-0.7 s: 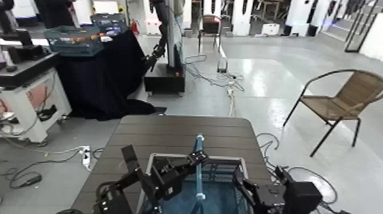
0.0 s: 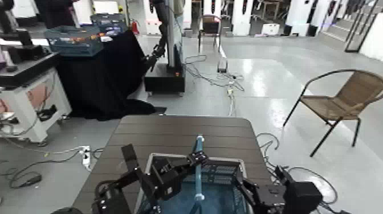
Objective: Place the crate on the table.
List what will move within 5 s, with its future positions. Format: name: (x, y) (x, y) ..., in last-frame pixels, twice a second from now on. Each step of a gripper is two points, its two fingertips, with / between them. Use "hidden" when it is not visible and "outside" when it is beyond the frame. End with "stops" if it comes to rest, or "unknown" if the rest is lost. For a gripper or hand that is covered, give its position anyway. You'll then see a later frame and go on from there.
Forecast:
blue crate with handles: (195, 192) (196, 184) (191, 177) (186, 175) (182, 178) stops
robot's left gripper: (203, 158)/(204, 156) (205, 151)/(205, 149) (201, 141)/(201, 139) (193, 137)/(194, 136) (189, 143)/(190, 141) (187, 145)/(188, 143) (185, 150)/(185, 137) (172, 155)/(176, 132) (145, 142)/(160, 128) (112, 139)/(140, 135) (100, 154)/(135, 154)

